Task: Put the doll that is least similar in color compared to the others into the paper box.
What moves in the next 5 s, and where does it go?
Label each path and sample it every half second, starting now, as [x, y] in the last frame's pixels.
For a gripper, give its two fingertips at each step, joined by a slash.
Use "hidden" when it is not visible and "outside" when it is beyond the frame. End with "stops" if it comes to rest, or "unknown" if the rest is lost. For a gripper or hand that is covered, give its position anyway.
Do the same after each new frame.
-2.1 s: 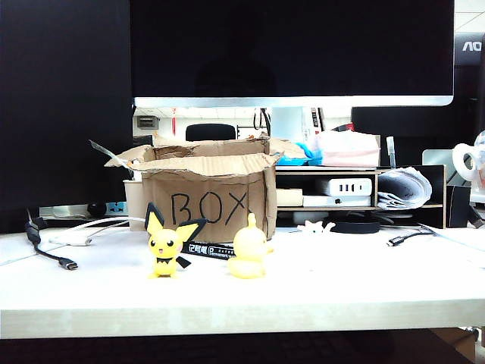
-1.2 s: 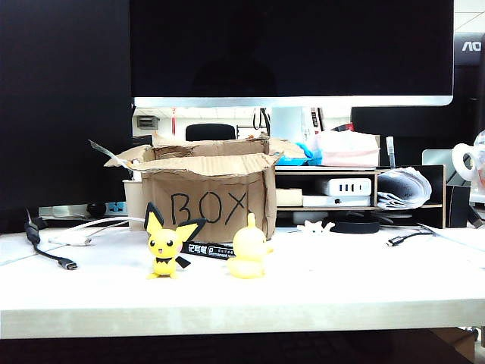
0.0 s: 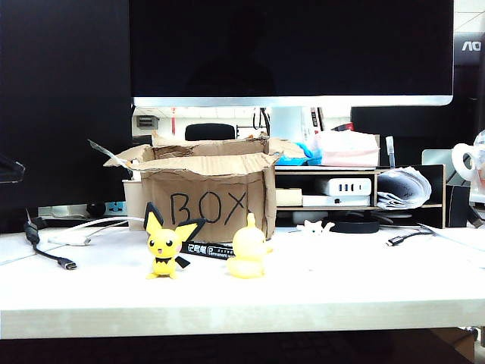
white doll figurine: [315, 247] [315, 247] [315, 247] [315, 247] [315, 247] [315, 247] [315, 247] [317, 247] [318, 246] [320, 215] [303, 143]
robot's right gripper: outside [437, 33]/[438, 34] [351, 167]/[352, 168] [322, 193]/[349, 198] [303, 204]/[342, 207] [295, 247]/[335, 245] [291, 255]/[328, 252] [310, 255]/[323, 252] [313, 255]/[321, 253] [315, 233]/[324, 232] [299, 150]/[308, 152]

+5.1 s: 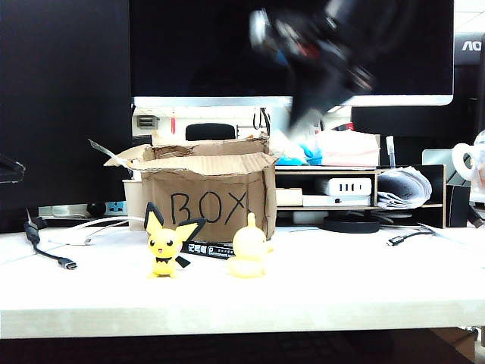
white doll figurine: [299, 127] [237, 66] [211, 119] hidden hidden hidden hidden hidden hidden hidden hidden
robot's left gripper: [27, 175]/[27, 175] [27, 175]/[27, 175] [27, 175]/[27, 175] [27, 175]/[27, 175] [27, 175]/[27, 175] outside outside outside stops
robot's right gripper: [286, 134]/[294, 137] [217, 57]/[225, 61] [202, 121]/[211, 125] [197, 122]/[222, 131] [232, 91]/[233, 91] [273, 8]/[274, 8] outside outside outside outside outside

